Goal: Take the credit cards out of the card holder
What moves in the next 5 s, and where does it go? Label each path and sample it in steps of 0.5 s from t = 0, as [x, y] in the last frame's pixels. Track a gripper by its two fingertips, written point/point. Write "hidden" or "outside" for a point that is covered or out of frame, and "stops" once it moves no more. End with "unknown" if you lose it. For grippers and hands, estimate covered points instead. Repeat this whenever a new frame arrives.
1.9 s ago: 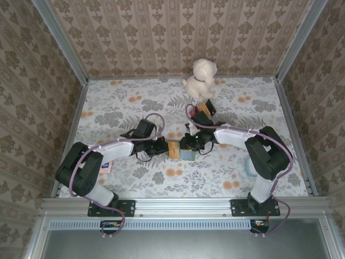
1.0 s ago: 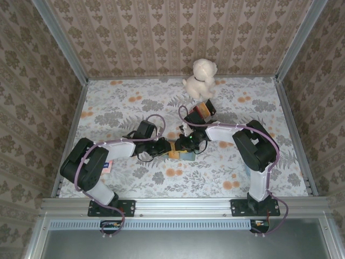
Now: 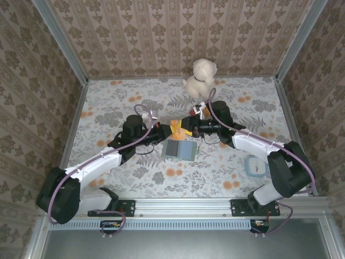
gold credit card: [178, 129] [188, 115] [198, 108] [204, 109] [205, 110] [205, 111] hidden [204, 110] stops
robot's left gripper: [175, 130]/[175, 130] [171, 126]/[177, 122] [150, 136]/[167, 131] [147, 137]/[164, 132] [149, 139]/[166, 134] [150, 139]/[167, 135] [159, 144]/[173, 142] [163, 148]/[172, 146] [165, 150]/[173, 148] [165, 151]/[173, 148] [168, 150]/[175, 148]
robot's right gripper: [177, 126]/[180, 130] [184, 118]/[184, 118] [199, 104]/[199, 104] [204, 100]/[204, 99] [204, 106]/[205, 105] [203, 107]/[207, 106] [192, 122]/[202, 120] [184, 147]/[191, 146] stops

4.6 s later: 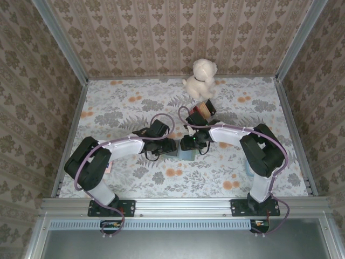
black credit card: [172, 148] [174, 148] [173, 148] [173, 148] [174, 148] [179, 148] [183, 149] [188, 150] stops
robot's left gripper: [165, 151]/[173, 148] [168, 150]/[175, 148] [167, 149]/[174, 147] [165, 151]/[173, 148] [168, 150]/[174, 148] [174, 147]/[180, 145] [186, 149]/[192, 146] [180, 145]/[186, 143] [180, 148]/[184, 147] stops
robot's right gripper: [183, 148]/[190, 147] [183, 148]/[190, 147] [183, 148]/[190, 147] [183, 148]/[190, 147] [183, 148]/[190, 147] [184, 145]/[191, 145] [198, 134]/[206, 137] [190, 144]/[194, 145] [192, 149]/[195, 150] [190, 149]/[194, 149] [189, 149]/[193, 149]

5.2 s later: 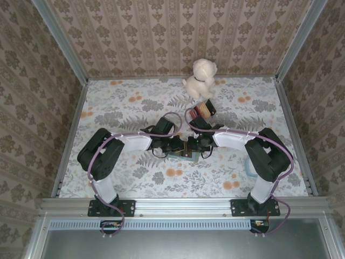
black credit card: [187, 149] [178, 148] [172, 141] [170, 132] [169, 127] [168, 126] [196, 105] [204, 105] [211, 106] stops
robot's left gripper: [182, 149]/[183, 149] [177, 147]/[178, 147] [166, 137]/[166, 137] [168, 130]/[168, 130] [164, 129]/[164, 129] [162, 131]/[164, 129] [147, 145]/[161, 138] [144, 150]/[160, 144] [145, 151]/[161, 145] stops
robot's right gripper: [189, 149]/[193, 149] [190, 148]/[194, 148] [185, 140]/[193, 142] [170, 131]/[178, 134] [172, 129]/[175, 131] [172, 129]/[173, 129] [201, 108]/[201, 108] [217, 105]/[218, 105] [213, 105]/[214, 105] [213, 109]/[214, 109] [212, 106]/[219, 104]

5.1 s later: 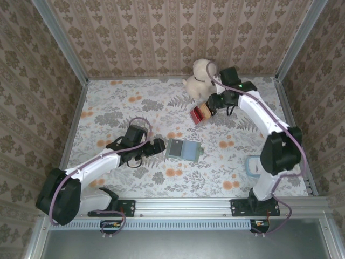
robot's left gripper: [147, 152]/[162, 147] [152, 155]/[168, 150] [165, 150]/[174, 147] [168, 151]/[176, 149] [167, 153]/[175, 151] [167, 153]/[176, 151] [168, 152]/[174, 151] [171, 149]/[175, 148] [168, 149]/[173, 149] [169, 152]/[172, 152] [169, 152]/[171, 152]
robot's right gripper: [212, 104]/[220, 102] [191, 130]/[203, 129] [186, 144]/[196, 144] [187, 147]/[196, 147] [186, 146]/[195, 147] stops

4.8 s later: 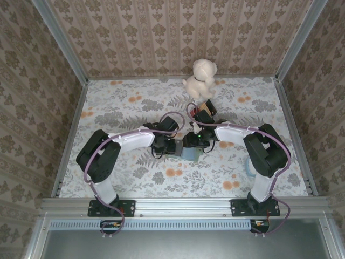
black credit card: [176, 148] [178, 147] [180, 146] [182, 146] [184, 146] [184, 146] [183, 146] [183, 146] [183, 146] stops
robot's left gripper: [169, 152]/[171, 152] [170, 151]/[170, 151] [173, 148]/[173, 148] [177, 148]/[177, 148] [181, 147]/[181, 147] [180, 147]/[180, 147] [180, 148]/[180, 148] [180, 147]/[180, 147] [180, 148]/[181, 148] [176, 148]/[183, 147] [171, 148]/[182, 147]
robot's right gripper: [184, 146]/[193, 146] [184, 146]/[193, 146] [185, 146]/[194, 147] [183, 139]/[192, 143] [184, 140]/[192, 144] [183, 140]/[190, 144] [183, 141]/[191, 145] [182, 139]/[189, 143] [183, 141]/[190, 145] [184, 142]/[191, 145] [192, 141]/[199, 143]

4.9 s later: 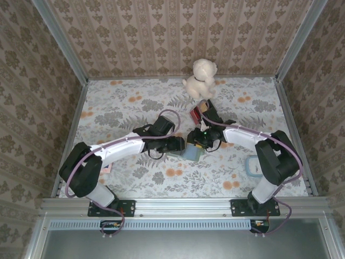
black credit card: [180, 147] [188, 149] [188, 149] [188, 149] [187, 149] [183, 147] [172, 142] [176, 133] [180, 129] [185, 129] [197, 126]
robot's left gripper: [171, 148]/[182, 147] [175, 149]/[183, 147] [179, 148]/[182, 147] [180, 146]/[184, 145] [183, 146]/[184, 145] [179, 144]/[179, 143] [167, 139]/[167, 139] [172, 130]/[172, 130] [173, 127]/[173, 127] [163, 136]/[170, 130] [144, 139]/[159, 131]
robot's right gripper: [188, 142]/[195, 144] [194, 142]/[199, 143] [192, 148]/[196, 149] [190, 148]/[195, 149] [190, 148]/[194, 149] [190, 148]/[195, 149] [185, 138]/[193, 141] [177, 134]/[183, 139] [180, 132]/[182, 134] [186, 136]/[187, 136] [204, 128]/[204, 128]

